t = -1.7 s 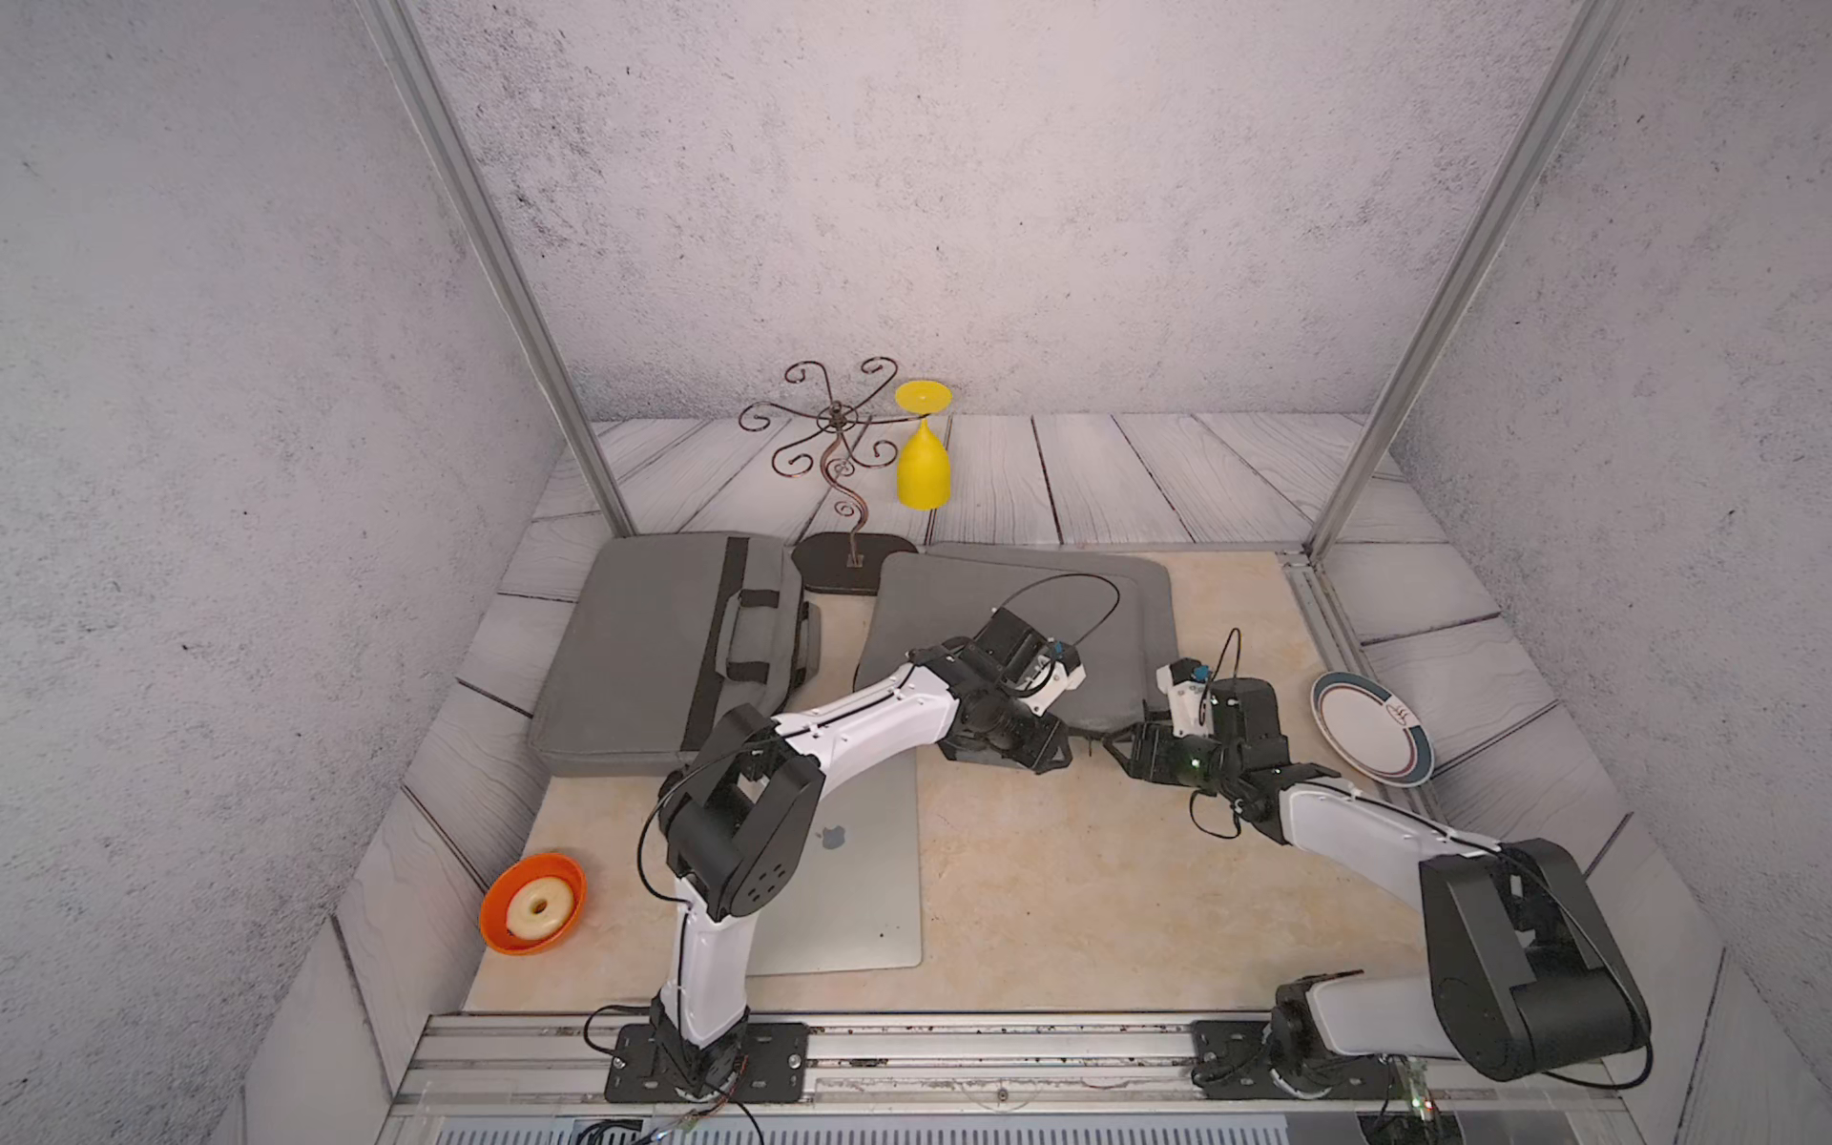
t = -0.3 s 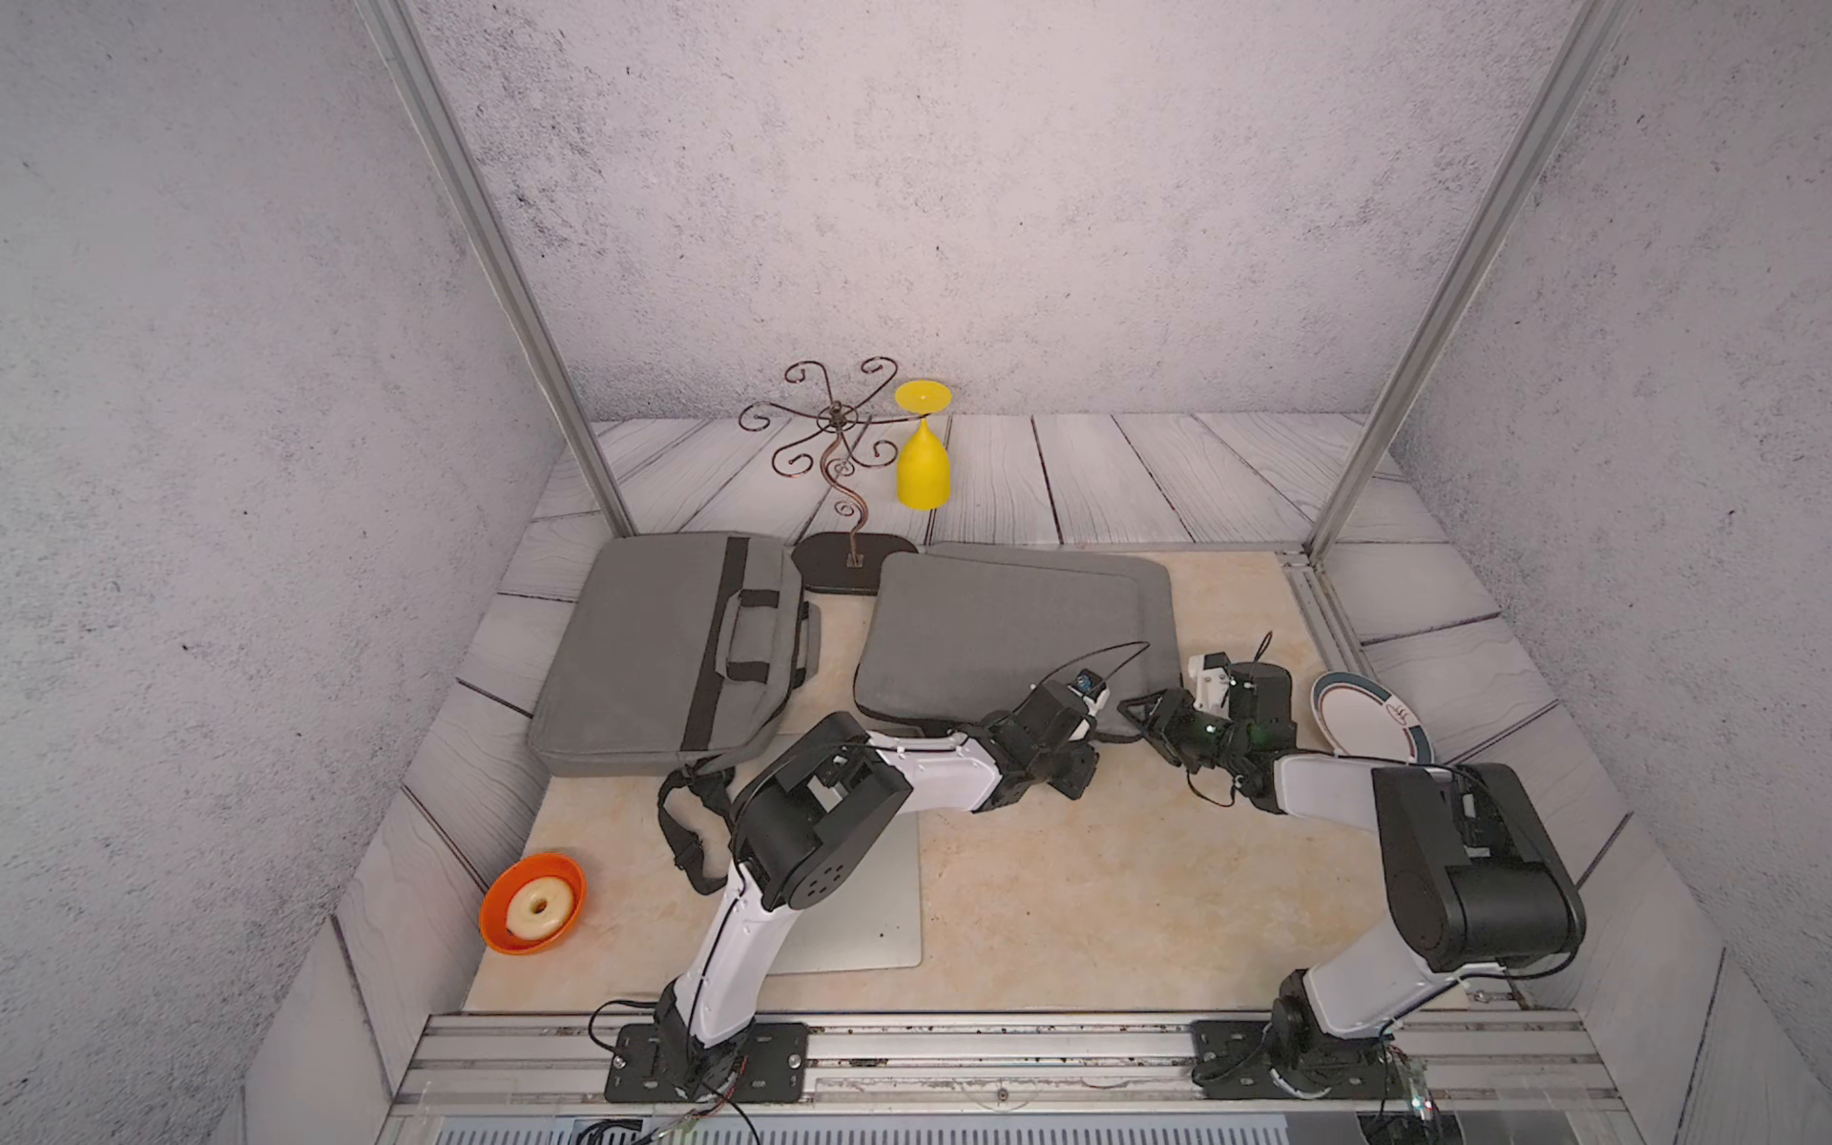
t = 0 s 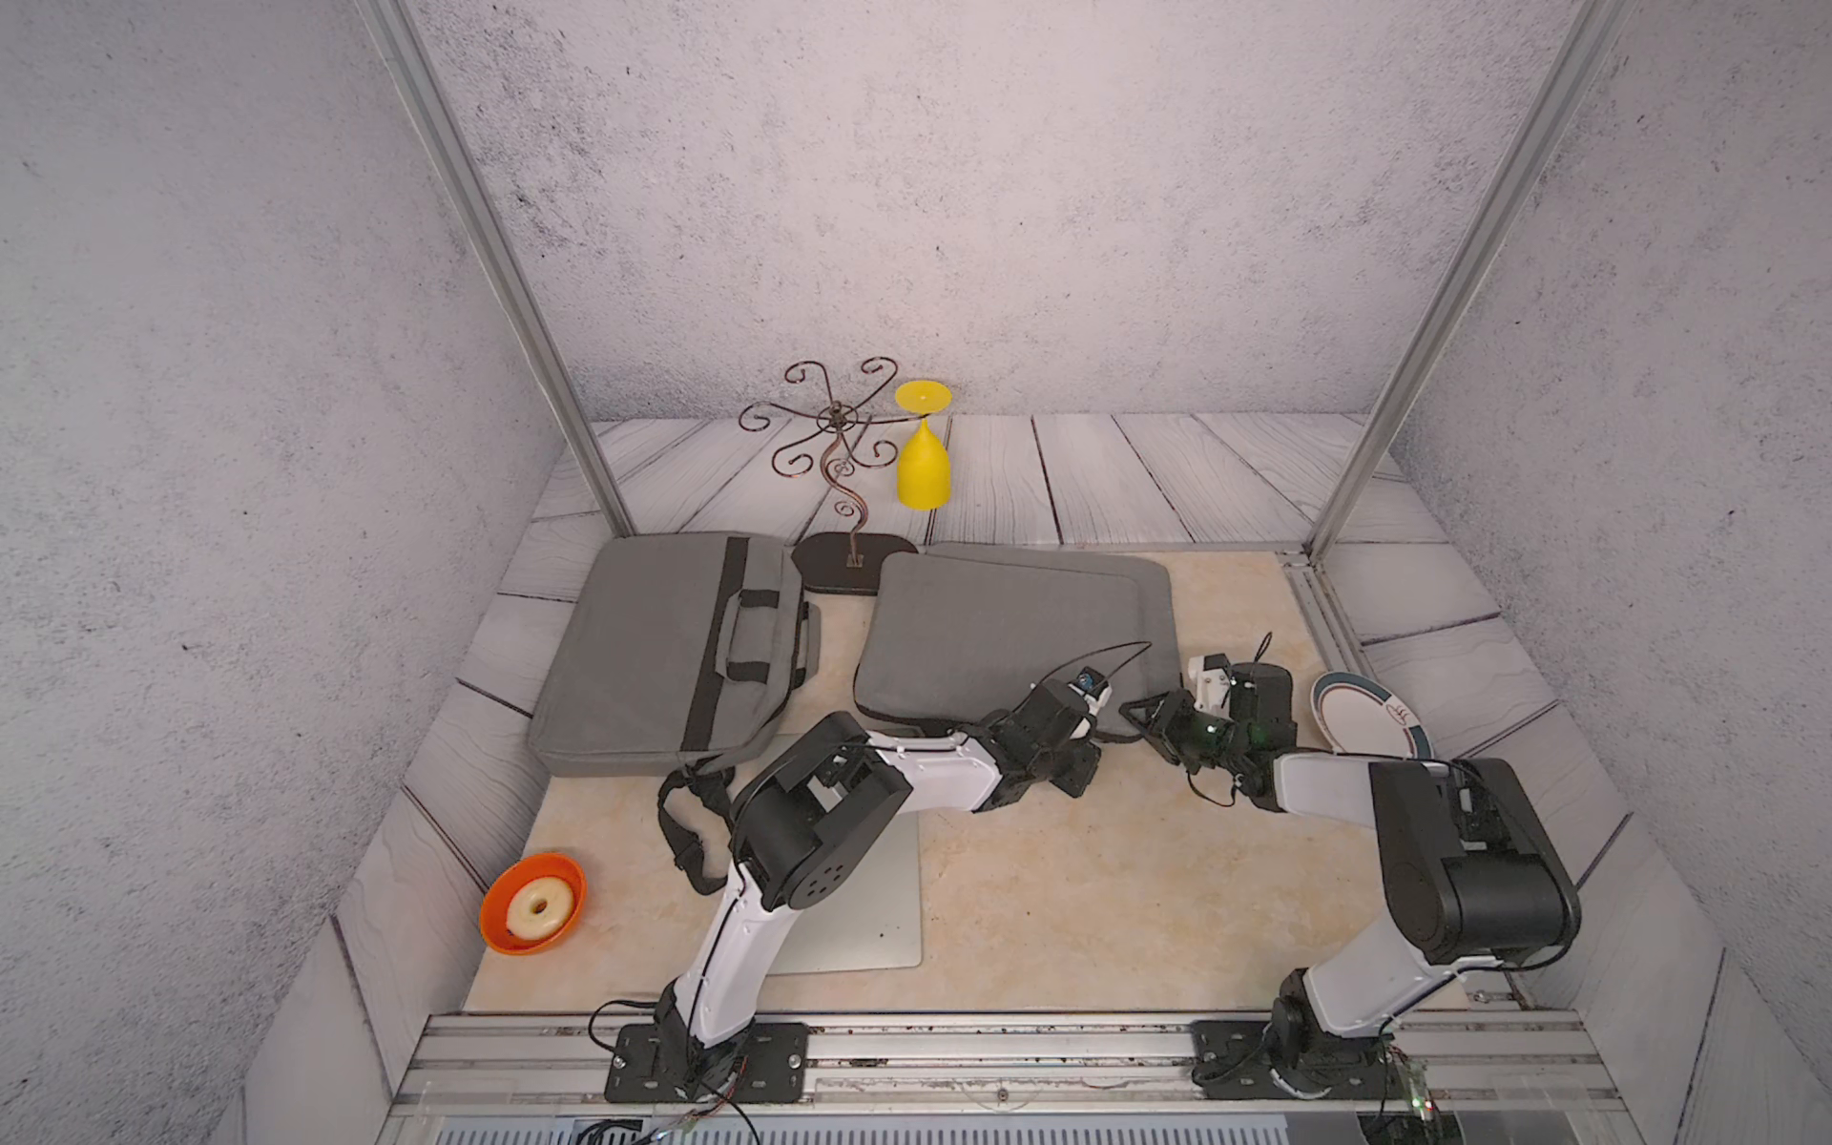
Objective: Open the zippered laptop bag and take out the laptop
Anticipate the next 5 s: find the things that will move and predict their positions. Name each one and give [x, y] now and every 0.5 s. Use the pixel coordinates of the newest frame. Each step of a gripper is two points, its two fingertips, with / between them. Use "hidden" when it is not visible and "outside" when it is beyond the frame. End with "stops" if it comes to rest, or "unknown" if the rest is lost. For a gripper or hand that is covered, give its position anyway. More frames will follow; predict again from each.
grey zippered laptop bag: [1005, 647] [1005, 647] [1005, 647] [1012, 647] [1018, 644] [1024, 642] [1029, 646] [1030, 647] [1034, 648] [1042, 649] [1052, 653]
robot's left gripper: [1087, 746]/[1088, 747] [1061, 750]/[1062, 750] [1010, 739]/[1011, 739] [935, 735]/[936, 735] [874, 720]/[874, 720] [861, 698]/[863, 698] [852, 681]/[872, 679] [873, 683]/[898, 678] [893, 679]/[900, 678] [904, 677]/[904, 677] [960, 718]/[960, 718]
robot's right gripper: [1123, 708]/[1132, 720] [1129, 708]/[1132, 712] [1132, 707]/[1135, 711] [1142, 710]/[1145, 713] [1147, 706]/[1151, 710] [1149, 708]/[1153, 711] [1157, 707]/[1161, 710] [1157, 707]/[1161, 710] [1157, 707]/[1161, 710] [1164, 689]/[1168, 692] [1180, 643]/[1184, 646]

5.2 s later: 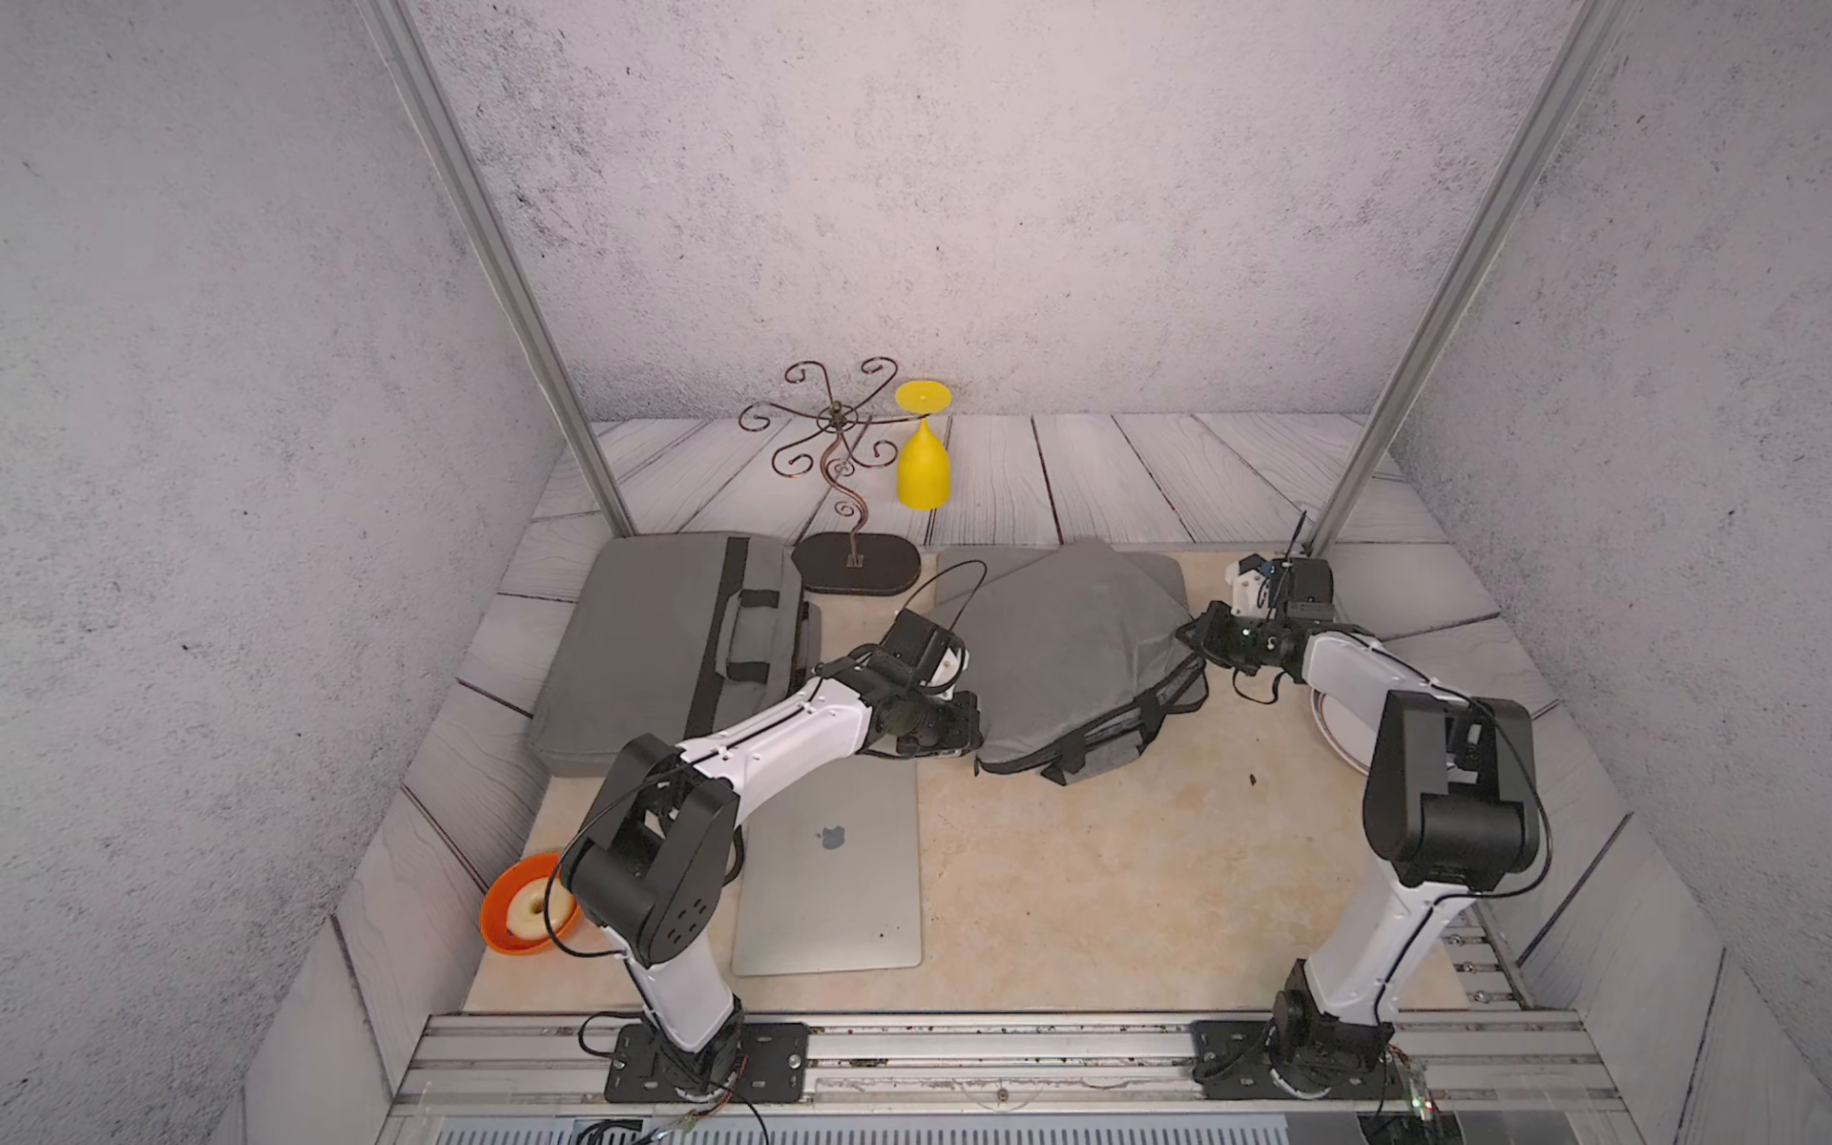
robot's left gripper: [981, 742]/[981, 742] [986, 762]/[1002, 763] [998, 735]/[1025, 755] [1042, 740]/[1063, 776] [1033, 731]/[1048, 768] [1025, 726]/[1029, 735] [1022, 698]/[1023, 699] [1019, 658]/[1020, 659] [1050, 649]/[1051, 650] [1071, 652]/[1072, 652] [1079, 654]/[1080, 654]
robot's right gripper: [1176, 632]/[1180, 634] [1164, 617]/[1184, 625] [1178, 629]/[1229, 642] [1192, 658]/[1249, 676] [1194, 705]/[1251, 726] [1189, 710]/[1244, 733] [1172, 711]/[1220, 739] [1156, 697]/[1183, 729] [1144, 657]/[1154, 685] [1107, 647]/[1115, 674] [1069, 633]/[1072, 652]

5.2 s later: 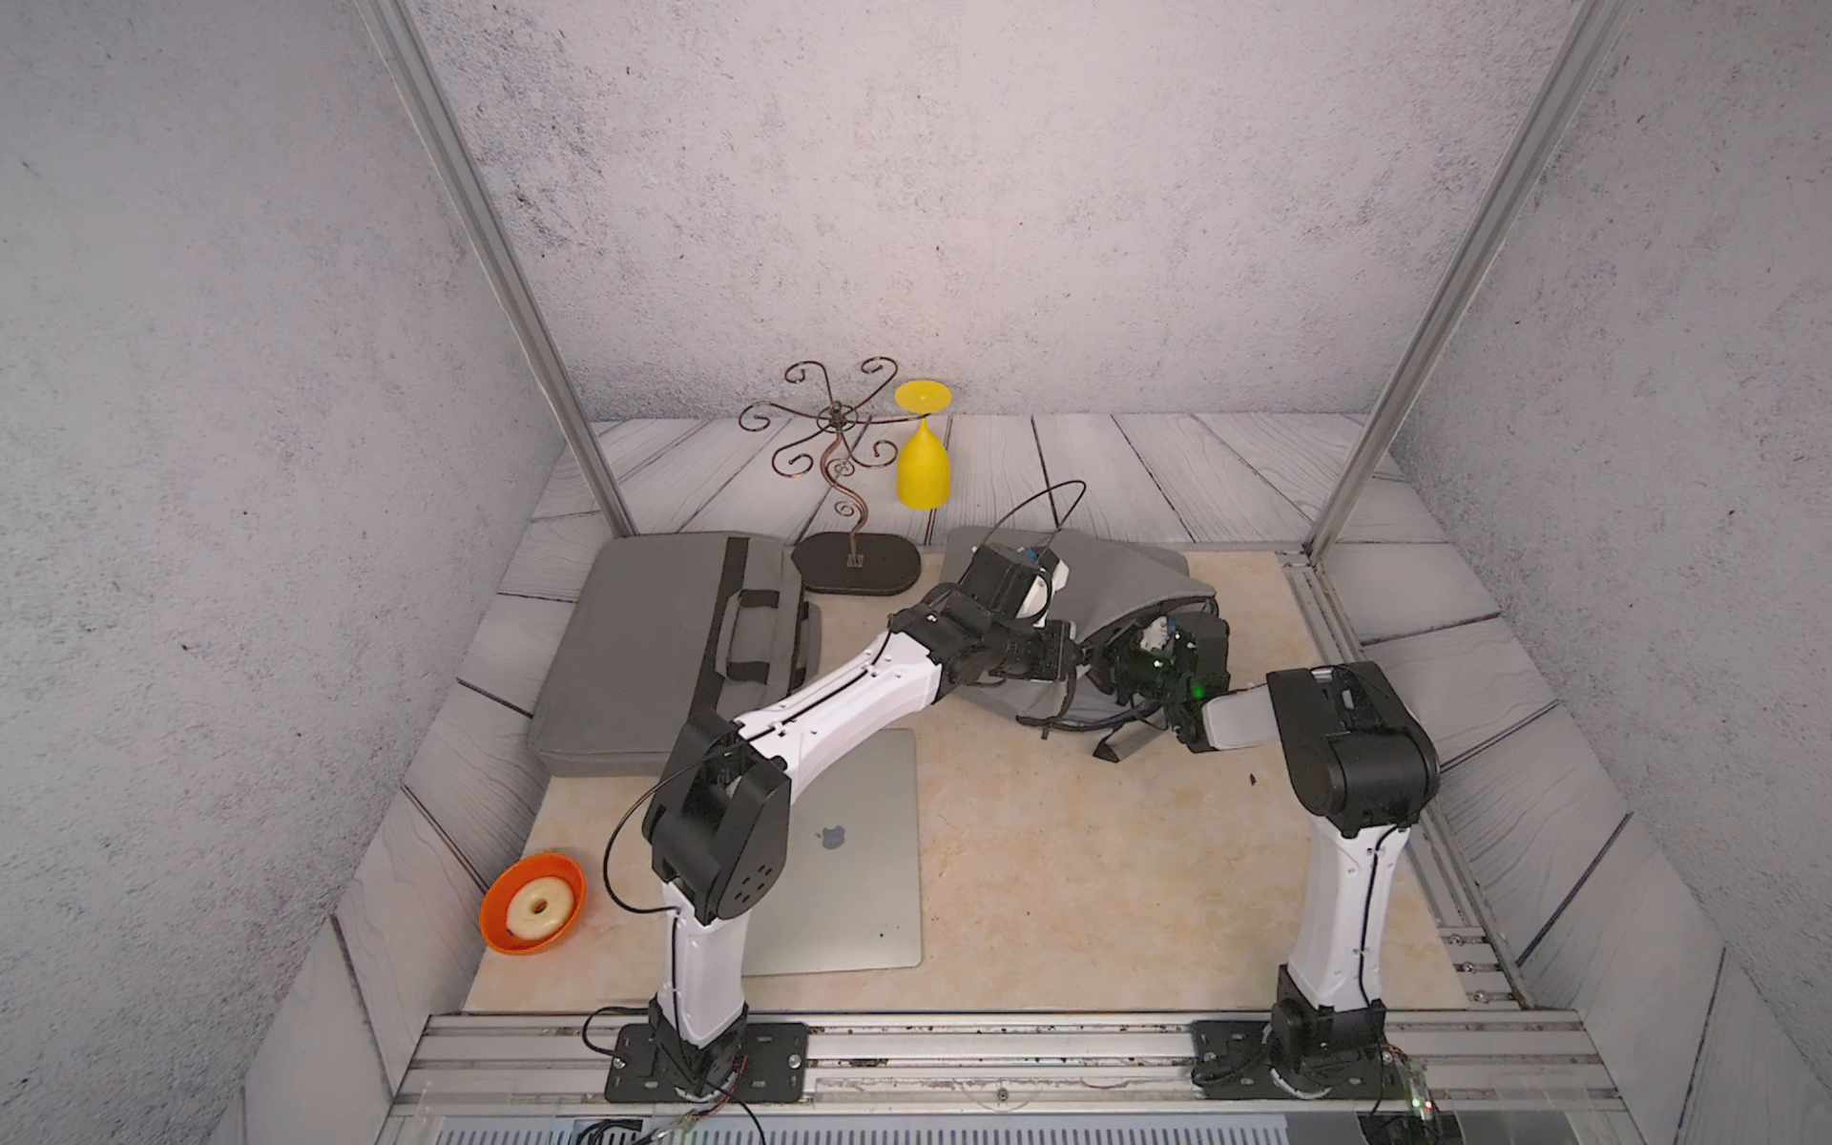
light silver Apple laptop: hidden hidden [1076, 656] [1142, 681] [1168, 744] [1129, 772] [1090, 800] [1050, 827] [1019, 824] stops
robot's left gripper: [1081, 657]/[1082, 657] [1073, 677]/[1074, 677] [1063, 682]/[1064, 682] [1051, 678]/[1052, 678] [1048, 665]/[1050, 665] [1050, 635]/[1051, 635] [1050, 630]/[1051, 630] stops
robot's right gripper: [1064, 639]/[1066, 651] [1069, 644]/[1070, 650] [1114, 669]/[1115, 676] [1177, 694]/[1179, 701] [1200, 746]/[1203, 752] [1197, 822]/[1202, 829] [1138, 858]/[1143, 863] [1094, 824]/[1097, 828] [1057, 816]/[1060, 820] [1045, 815]/[1051, 823] [1053, 832]/[1071, 842]

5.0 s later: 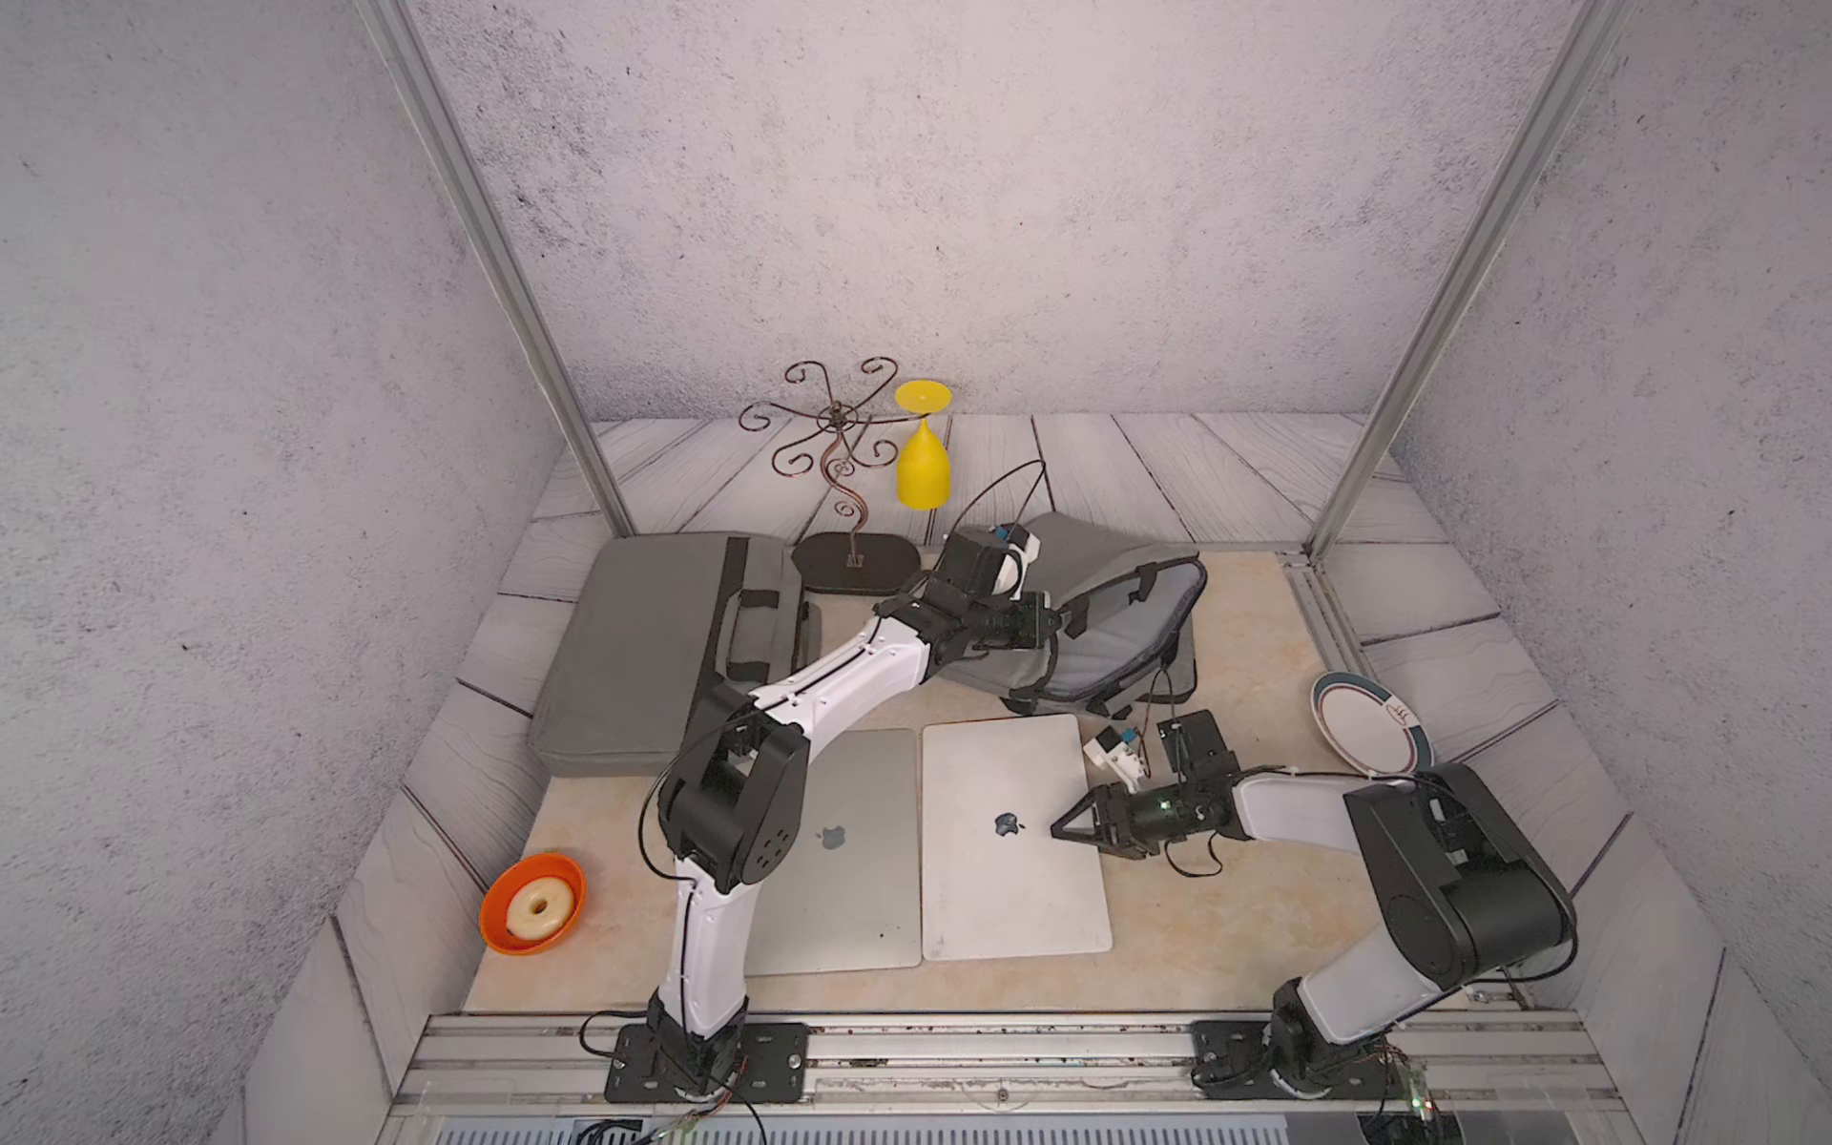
grey zippered laptop bag: [1056, 615] [1059, 615] [1059, 615] [1057, 625] [1054, 634] [1053, 635] [1053, 635] [1050, 637] [1025, 643] [957, 653] [869, 664]
robot's left gripper: [1056, 620]/[1057, 620] [1060, 617]/[1061, 617] [1061, 623]/[1062, 623] [1073, 659]/[1080, 659] [1043, 670]/[1074, 676] [929, 627]/[962, 630] [886, 628]/[920, 626] [913, 643]/[917, 642] [896, 651]/[898, 651] [833, 737]/[835, 736] [735, 778]/[738, 777]
robot's right gripper: [1053, 832]/[1071, 842] [1067, 850]/[1093, 856] [1084, 801]/[1119, 811] [1131, 692]/[1156, 729] [1111, 680]/[1132, 722] [1080, 686]/[1099, 721] [1082, 700]/[1087, 709] [1086, 702]/[1089, 708] [1082, 699]/[1085, 704] [1039, 725]/[1042, 729] [953, 713]/[956, 716]

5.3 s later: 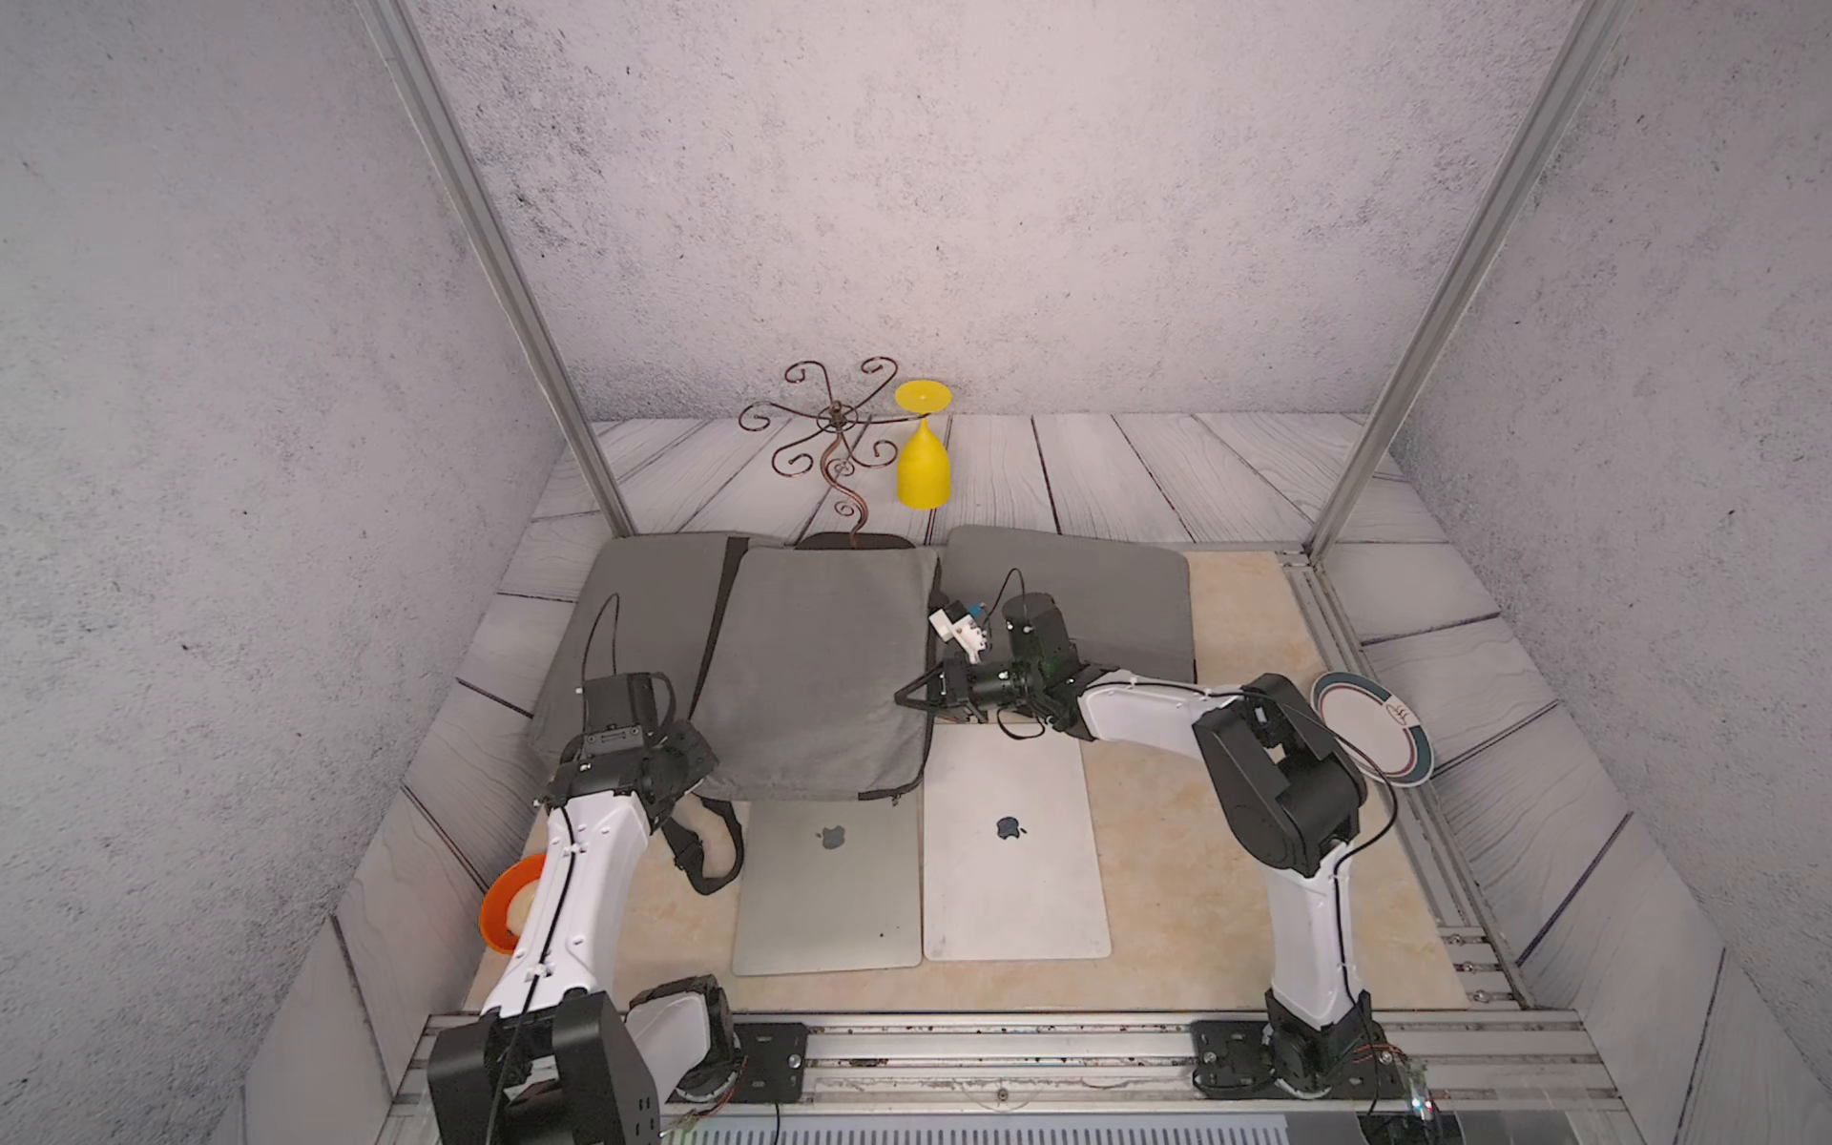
grey zippered laptop bag: [816, 670] [757, 652] [717, 646] [689, 642] [681, 638] stops
robot's left gripper: [685, 766]/[687, 764] [622, 731]/[625, 729] [583, 729]/[585, 727] [551, 722]/[554, 720] [545, 719]/[548, 717] [534, 704]/[576, 677] [709, 694]/[752, 677] [835, 691]/[875, 682] [894, 653]/[926, 655] [915, 644]/[943, 647] [929, 631]/[946, 632]
robot's right gripper: [898, 697]/[901, 700] [831, 678]/[835, 681] [791, 673]/[797, 677] [786, 658]/[802, 666] [822, 667]/[844, 677] [922, 631]/[949, 639] [1081, 665]/[1120, 679] [1166, 683]/[1217, 707] [1162, 685]/[1210, 714] [1156, 678]/[1200, 708] [1156, 676]/[1192, 700]

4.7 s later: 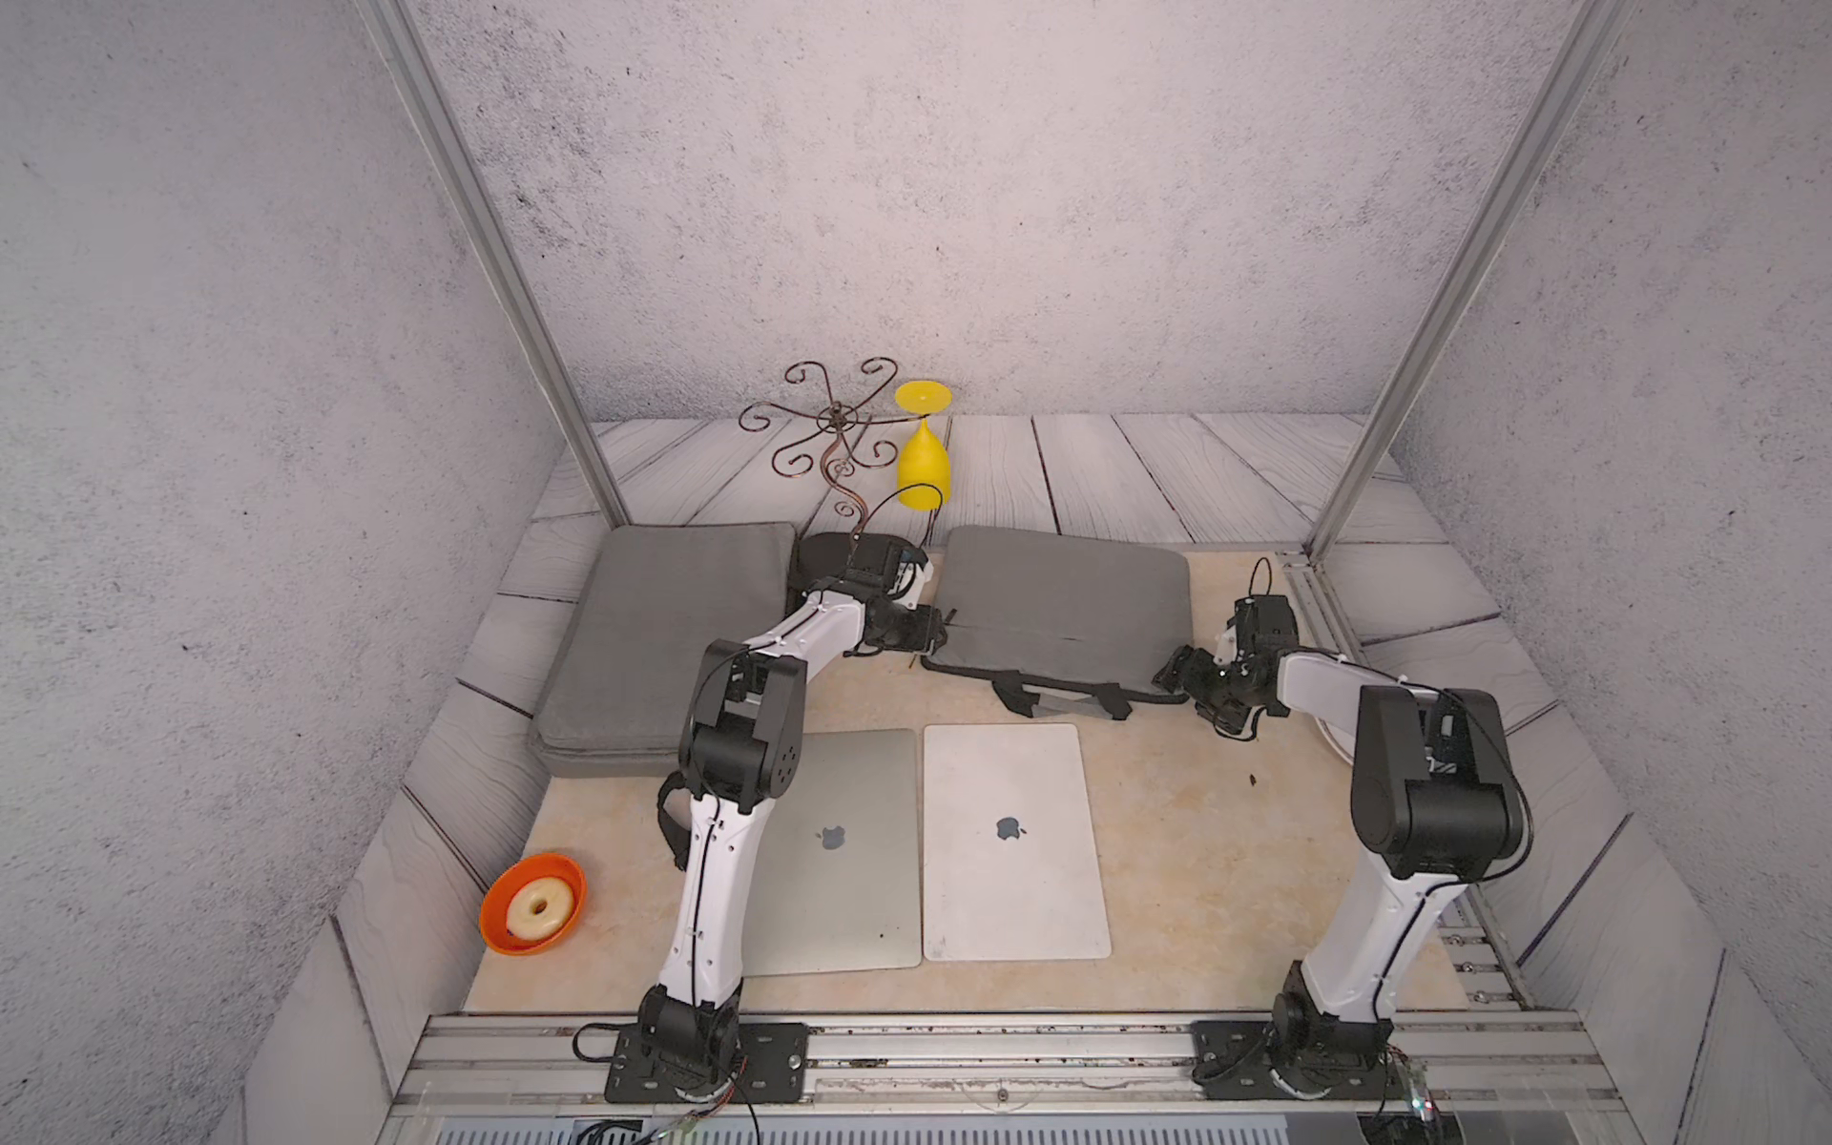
robot's left gripper: [921, 637]/[947, 639] [938, 630]/[941, 630] [937, 647]/[940, 647] [930, 670]/[947, 671] [914, 670]/[936, 680] [917, 676]/[933, 683] [928, 687]/[938, 690] [931, 698]/[939, 700] [939, 704]/[939, 704] stops
robot's right gripper: [1154, 681]/[1196, 709] [1161, 679]/[1185, 694] [1177, 677]/[1185, 681] [1183, 675]/[1189, 678] [1183, 677]/[1188, 679] [1188, 673]/[1192, 674] stops

